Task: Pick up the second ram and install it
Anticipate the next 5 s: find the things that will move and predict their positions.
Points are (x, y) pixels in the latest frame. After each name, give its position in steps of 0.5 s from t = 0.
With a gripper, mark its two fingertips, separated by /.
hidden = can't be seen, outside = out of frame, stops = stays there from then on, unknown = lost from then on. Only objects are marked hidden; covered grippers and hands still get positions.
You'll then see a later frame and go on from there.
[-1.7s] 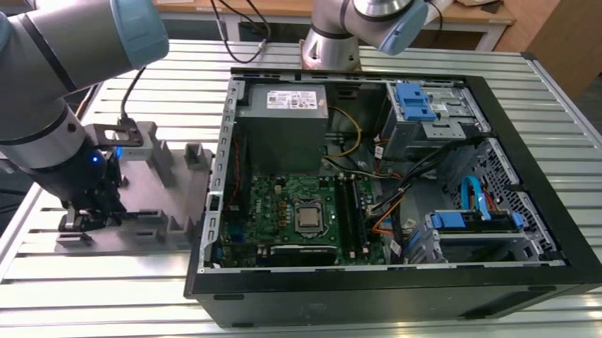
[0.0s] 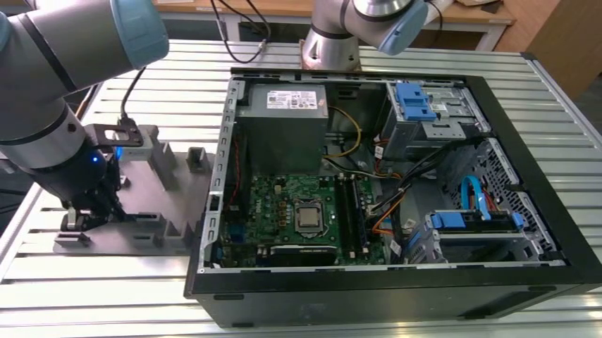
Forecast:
RAM stick: (115, 217) (115, 217) (115, 217) (111, 215) (108, 213) (105, 210) (103, 207) (99, 204) (96, 200) (93, 197) (90, 193)
gripper: (117, 219)/(117, 219) (117, 219)/(117, 219) (116, 218)/(116, 218) (114, 215)/(114, 216) (112, 213)/(112, 214) (109, 210)/(109, 211) (107, 207)/(107, 208) (104, 204)/(104, 205) (101, 201)/(101, 201) (98, 197)/(98, 198) (95, 194)/(95, 194)

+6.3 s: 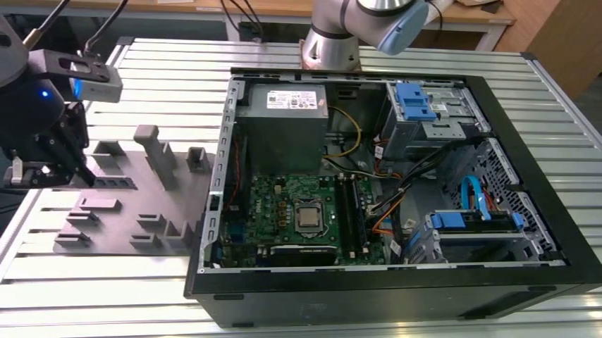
RAM stick: (81, 182) (77, 177) (73, 173) (70, 169) (66, 164) (61, 159) (55, 153) (50, 147) (44, 141) (39, 135) (34, 129)
gripper: (86, 183)/(86, 184) (83, 179)/(82, 180) (79, 175)/(79, 175) (75, 171)/(75, 171) (72, 167)/(71, 167) (68, 162)/(67, 163) (63, 156)/(62, 157) (58, 150)/(57, 151) (53, 144)/(52, 145) (46, 137)/(46, 137) (40, 130)/(40, 131)

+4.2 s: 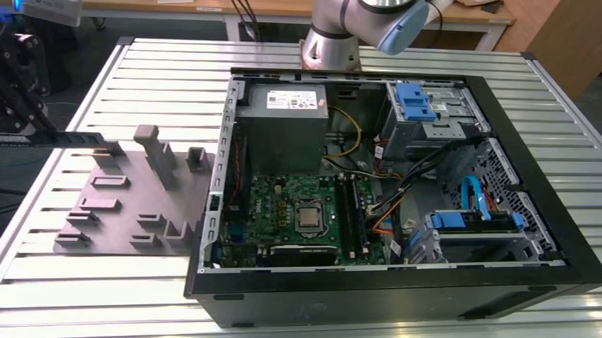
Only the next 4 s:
RAM stick: (42, 139) (37, 133) (32, 126) (26, 119) (22, 114) (21, 110) (33, 111) (54, 113) (72, 115)
gripper: (50, 141)/(50, 142) (44, 134)/(43, 135) (38, 127)/(38, 128) (33, 121)/(32, 122) (26, 113)/(25, 114) (26, 112)/(25, 113) (42, 113)/(41, 114) (66, 115)/(65, 115) (90, 120)/(90, 121)

